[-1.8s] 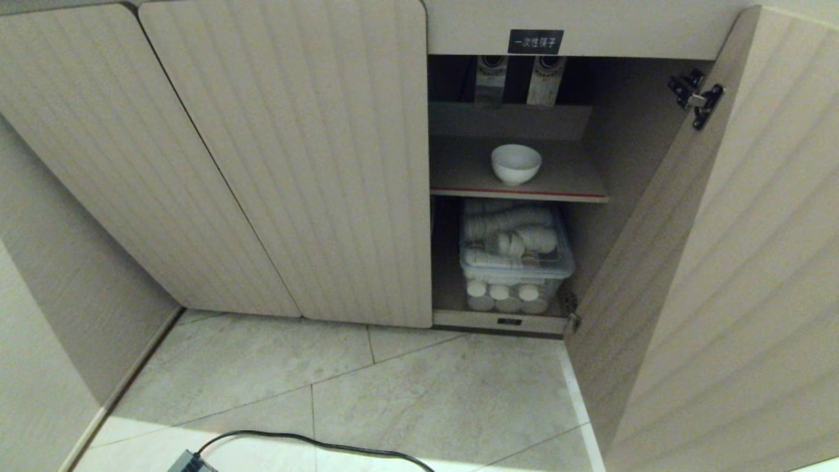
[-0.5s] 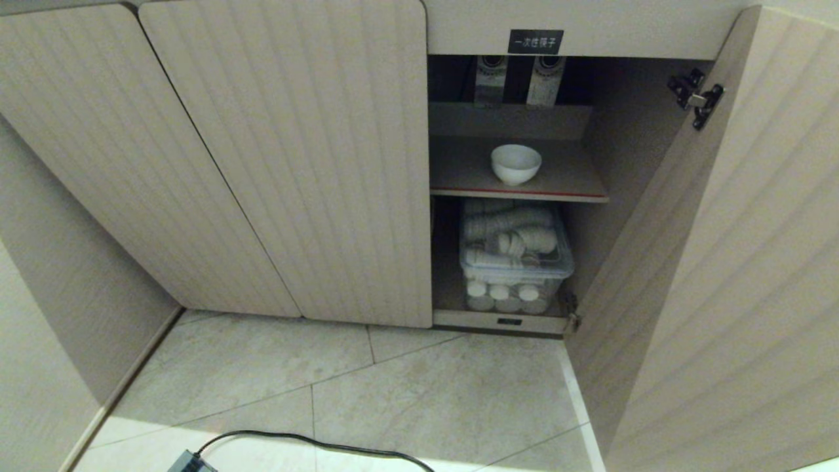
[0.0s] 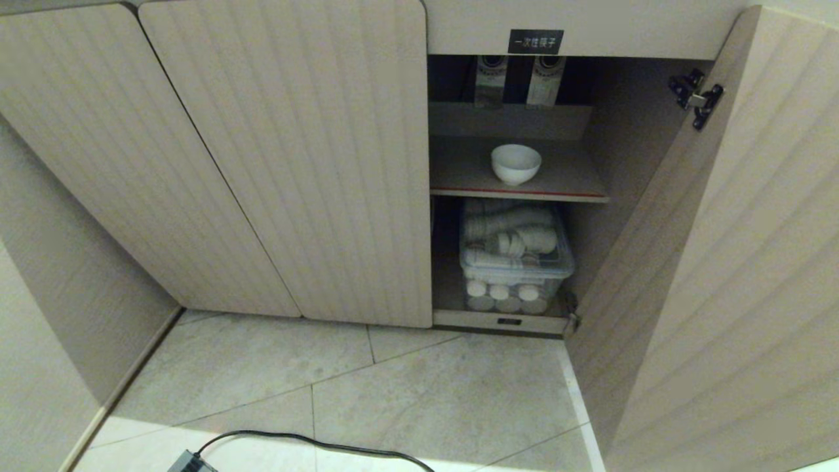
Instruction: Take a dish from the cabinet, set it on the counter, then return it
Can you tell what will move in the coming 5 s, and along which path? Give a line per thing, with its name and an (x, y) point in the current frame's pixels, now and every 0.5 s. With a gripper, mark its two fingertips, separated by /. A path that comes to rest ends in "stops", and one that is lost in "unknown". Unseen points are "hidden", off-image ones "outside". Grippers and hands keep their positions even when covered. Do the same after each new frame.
white bowl: (516, 164) (516, 164) (516, 164) (526, 164) (547, 165) (570, 165) (577, 165) (578, 167) (588, 183) (604, 206) (612, 216)

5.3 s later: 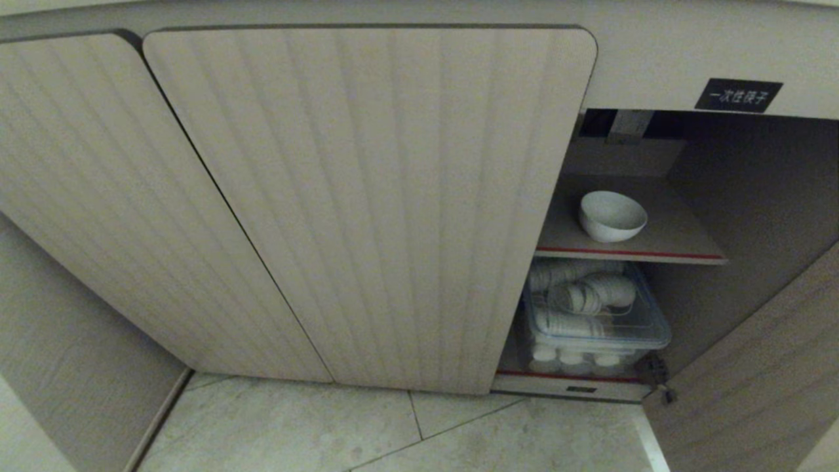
robot's right gripper: outside outside outside outside outside outside outside (827, 410)/(830, 410) (769, 373)/(772, 373) (719, 333)/(722, 333) (689, 306)/(692, 306)

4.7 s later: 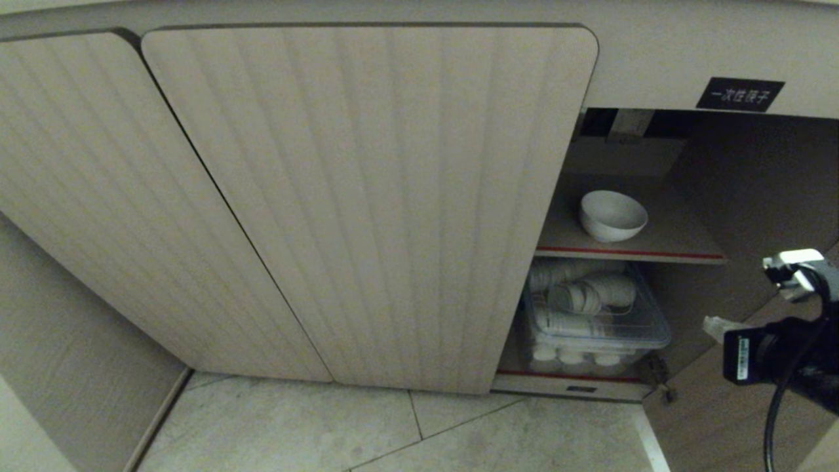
robot's right gripper: (707, 325)/(710, 325) (681, 296)/(683, 296) (667, 272)/(670, 272) (667, 244)/(670, 244) (664, 231)/(666, 231) (657, 227)/(659, 227) (654, 227)/(656, 227) (640, 225)/(669, 225) (629, 224)/(679, 224) (626, 223)/(683, 224) (624, 217)/(684, 219)

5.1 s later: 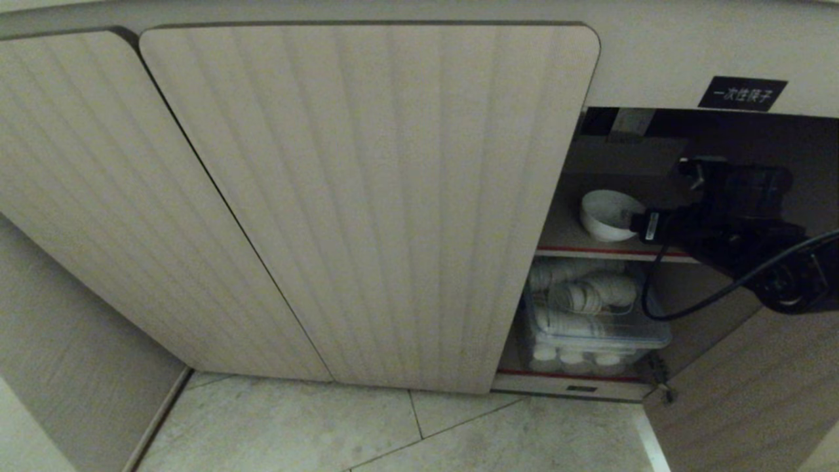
robot's right gripper: (624, 215)/(683, 217) (618, 212)/(677, 214) (612, 214)/(670, 216) (610, 208)/(666, 210) (609, 206)/(666, 208) (609, 208)/(665, 211) (614, 209)/(669, 214) (608, 210)/(662, 216) (601, 212)/(653, 217) stops

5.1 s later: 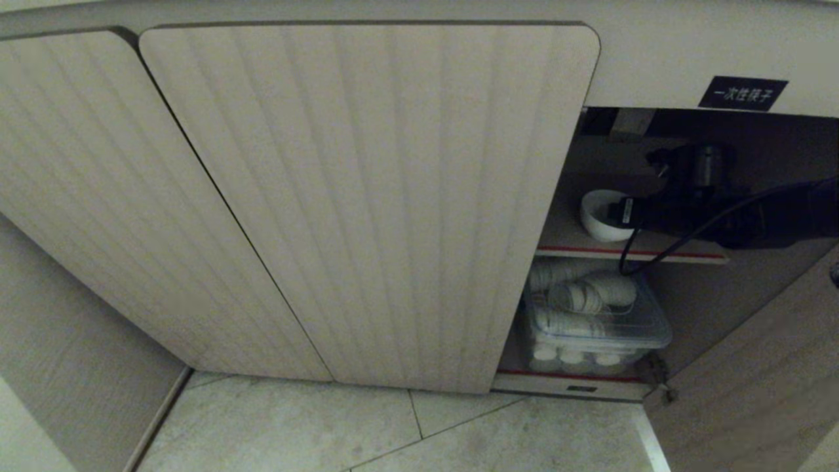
robot's right gripper: (602, 211)/(655, 215) (603, 212)/(655, 216) (603, 213)/(655, 217) (602, 214)/(655, 218) (603, 217)/(655, 220) (602, 216)/(655, 219) (602, 214)/(655, 217) (614, 215)/(642, 217) (625, 215)/(631, 215) stops

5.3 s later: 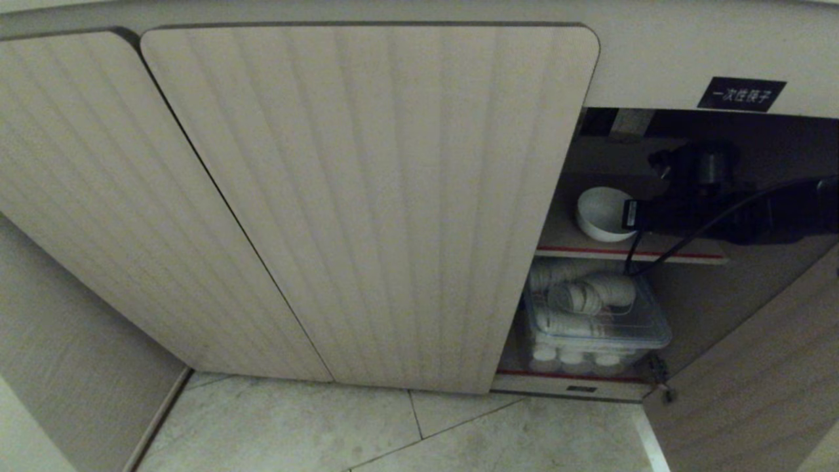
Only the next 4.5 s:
white bowl: (608, 214) (610, 217) (612, 220) (616, 225) (620, 231) (624, 242) (628, 260) (640, 290) (652, 324) (661, 369)
robot's right gripper: (629, 220)/(634, 220) (632, 218)/(637, 219) (637, 219)/(642, 219) (644, 226)/(649, 226) (646, 232)/(651, 233) (645, 241)/(650, 242) (653, 258)/(658, 259) (664, 286)/(669, 287) (675, 315)/(680, 316) (681, 359)/(686, 359)

